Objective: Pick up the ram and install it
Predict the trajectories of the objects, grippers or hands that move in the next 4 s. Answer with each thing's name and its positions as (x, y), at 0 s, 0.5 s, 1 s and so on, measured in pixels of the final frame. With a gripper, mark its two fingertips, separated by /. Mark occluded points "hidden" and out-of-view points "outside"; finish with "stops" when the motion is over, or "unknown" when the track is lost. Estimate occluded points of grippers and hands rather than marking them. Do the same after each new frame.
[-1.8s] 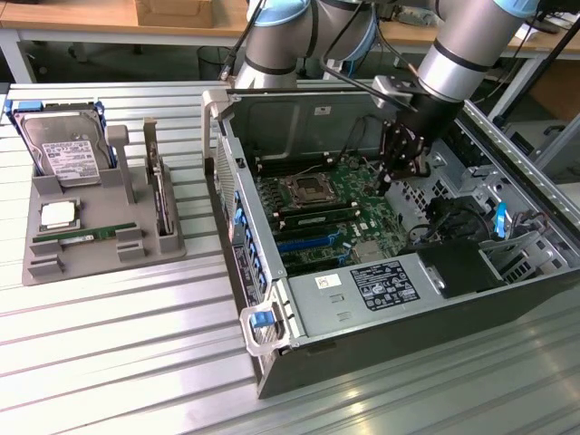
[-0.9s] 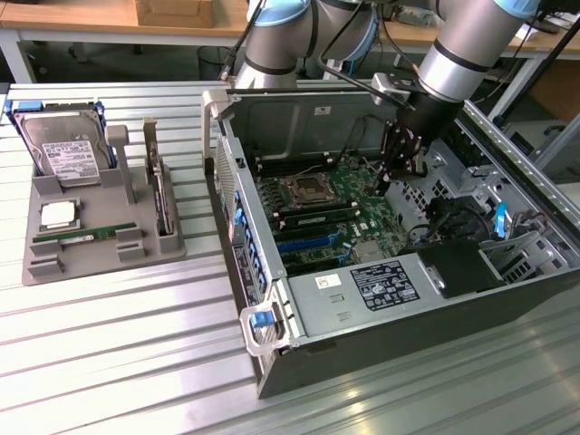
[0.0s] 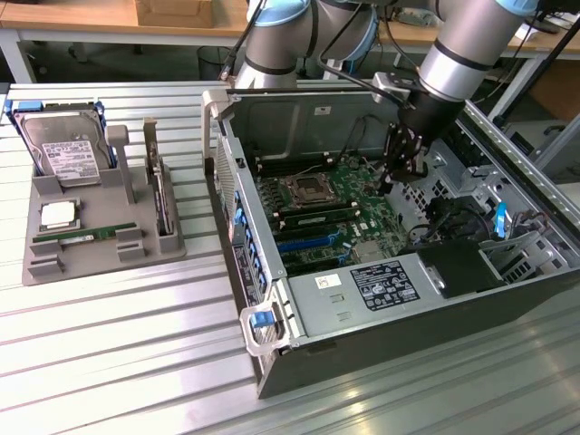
gripper: (382, 188)/(382, 188) (384, 189)/(384, 190) (385, 190)/(385, 190) (388, 192)/(388, 192) (391, 194)/(391, 194) (393, 196)/(393, 196) (394, 198)/(394, 198) stops

